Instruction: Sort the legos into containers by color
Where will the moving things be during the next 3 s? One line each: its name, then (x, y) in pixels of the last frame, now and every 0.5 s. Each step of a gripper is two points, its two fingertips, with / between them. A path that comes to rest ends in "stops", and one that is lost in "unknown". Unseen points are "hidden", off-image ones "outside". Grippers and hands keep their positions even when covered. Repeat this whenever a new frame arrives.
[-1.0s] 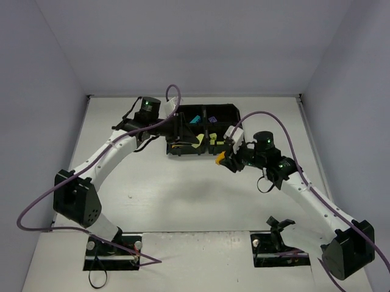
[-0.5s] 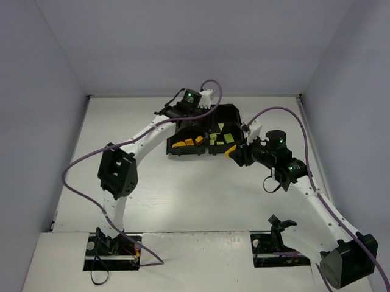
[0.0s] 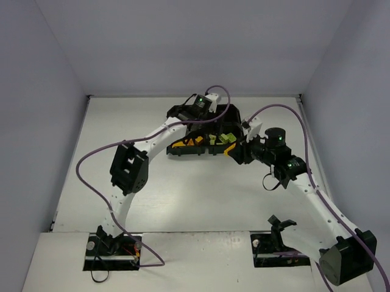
long orange lego brick: (230, 150) (204, 140) (187, 136) (181, 137) stops
robot's left gripper: (206, 129)/(221, 132) (137, 114)/(155, 112) (117, 141)/(136, 137) (113, 147)/(133, 142) (98, 148)/(120, 142) (90, 158)/(112, 151) (91, 162)/(113, 155)
robot's right gripper: (229, 152)/(234, 148) (201, 136)/(206, 132) (188, 137)/(196, 131) (216, 110)/(237, 104) (269, 115)/(297, 118) (277, 130)/(306, 134) (279, 132)/(307, 138)

